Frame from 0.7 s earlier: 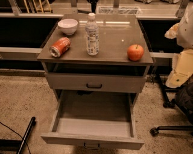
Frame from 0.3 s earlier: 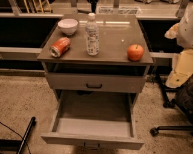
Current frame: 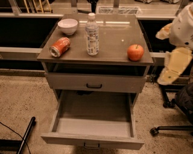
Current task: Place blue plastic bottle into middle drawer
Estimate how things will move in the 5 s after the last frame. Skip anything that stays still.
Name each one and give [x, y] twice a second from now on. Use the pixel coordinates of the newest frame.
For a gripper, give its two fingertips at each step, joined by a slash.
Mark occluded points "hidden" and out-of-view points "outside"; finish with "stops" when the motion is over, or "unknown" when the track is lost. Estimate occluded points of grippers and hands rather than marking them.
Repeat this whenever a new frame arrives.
clear plastic bottle with white cap: [92, 35] [92, 35] [92, 35] [92, 35] [92, 35] [90, 35] [88, 35] [87, 35] [87, 35] [84, 35] [83, 36]
robot gripper with yellow fingers: [160, 82]/[157, 36] [128, 71]/[129, 33] [110, 62]/[116, 29] [99, 55]/[110, 25] [89, 48]/[105, 21] [84, 47]/[100, 22] [78, 47]/[94, 23] [75, 46]/[90, 23] [76, 45]/[90, 24] [74, 36]/[84, 23] [76, 34]/[83, 24]

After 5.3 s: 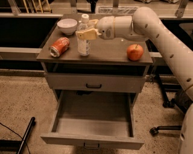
clear plastic bottle with white cap: [84, 36] [93, 46] [101, 74] [99, 81] [96, 93] [96, 99] [97, 106] [96, 113] [93, 118] [92, 120] [91, 121]
robot gripper with yellow fingers: [77, 34]/[84, 23] [85, 46]/[93, 33] [92, 74]/[98, 59] [90, 82]/[97, 67] [90, 93]/[96, 79] [90, 100]/[96, 87] [90, 107]/[96, 95] [90, 113]/[95, 102] [87, 119]/[91, 109] [87, 121]/[91, 111] [86, 124]/[92, 110]

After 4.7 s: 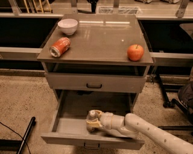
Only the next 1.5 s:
robot gripper with yellow fingers: [87, 122]/[91, 112] [86, 126]/[92, 109] [86, 129]/[94, 106] [86, 132]/[95, 104]

